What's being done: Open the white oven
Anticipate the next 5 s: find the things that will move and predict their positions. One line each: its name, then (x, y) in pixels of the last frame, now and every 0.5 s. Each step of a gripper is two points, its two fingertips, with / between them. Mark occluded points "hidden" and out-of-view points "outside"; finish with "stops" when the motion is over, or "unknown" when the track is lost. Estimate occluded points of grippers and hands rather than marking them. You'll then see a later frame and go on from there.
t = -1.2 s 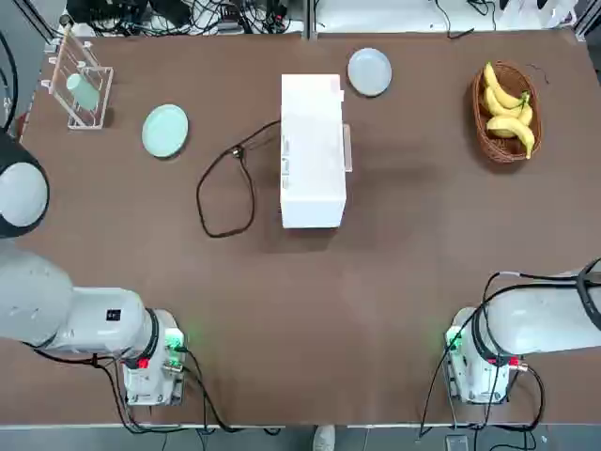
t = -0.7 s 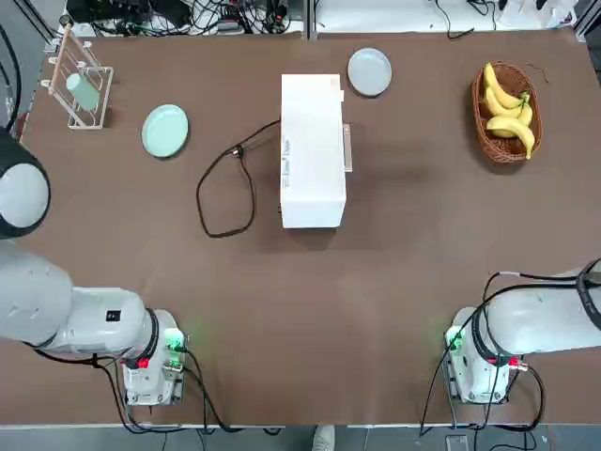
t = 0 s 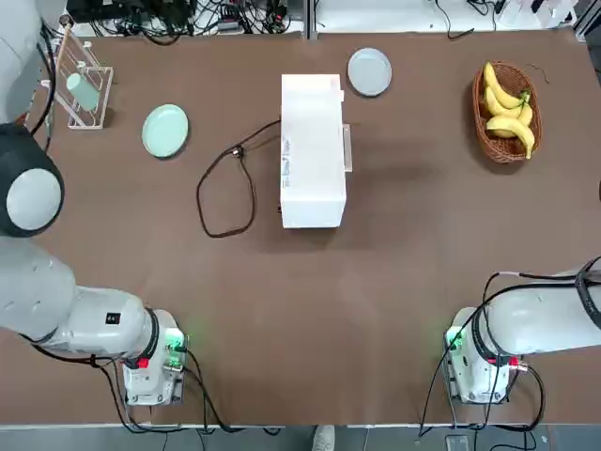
left gripper: (156, 31)/(184, 28) (221, 62)/(232, 61) (263, 90)/(267, 89) (278, 114)/(282, 113) (285, 129)/(289, 129) stops
right gripper: (498, 14)/(535, 13) (488, 35)/(504, 34) (455, 59)/(462, 60) (402, 93)/(406, 94) (363, 119)/(367, 122) (353, 132)/(357, 134) (347, 137)/(350, 140) (347, 137)/(350, 140) (346, 137)/(349, 140) (347, 138)/(351, 141) (352, 139)/(356, 142)

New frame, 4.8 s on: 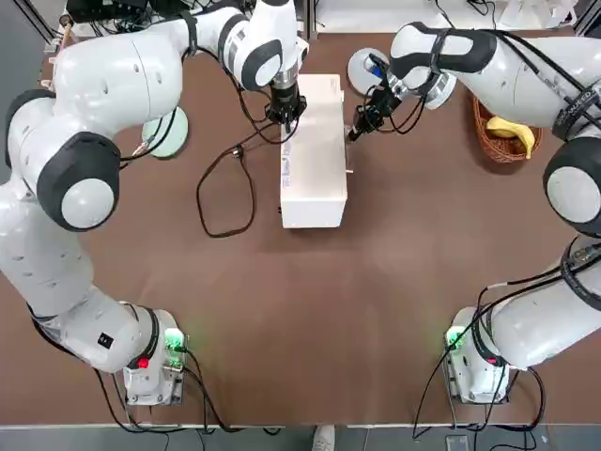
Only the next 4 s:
white oven door: (346, 156) (349, 158) (361, 169) (361, 177) stops
left gripper: (285, 133)/(289, 133) (285, 133)/(289, 133) (285, 133)/(289, 133) (284, 129)/(289, 128) (267, 103)/(283, 99) (224, 62)/(256, 53) outside outside outside
right gripper: (348, 138)/(352, 141) (357, 140)/(361, 143) (378, 155)/(382, 158) (408, 151)/(412, 154) (447, 118)/(458, 118) (471, 53)/(499, 54) (496, 28)/(528, 33) (521, 2)/(558, 11) (514, 12)/(550, 23)

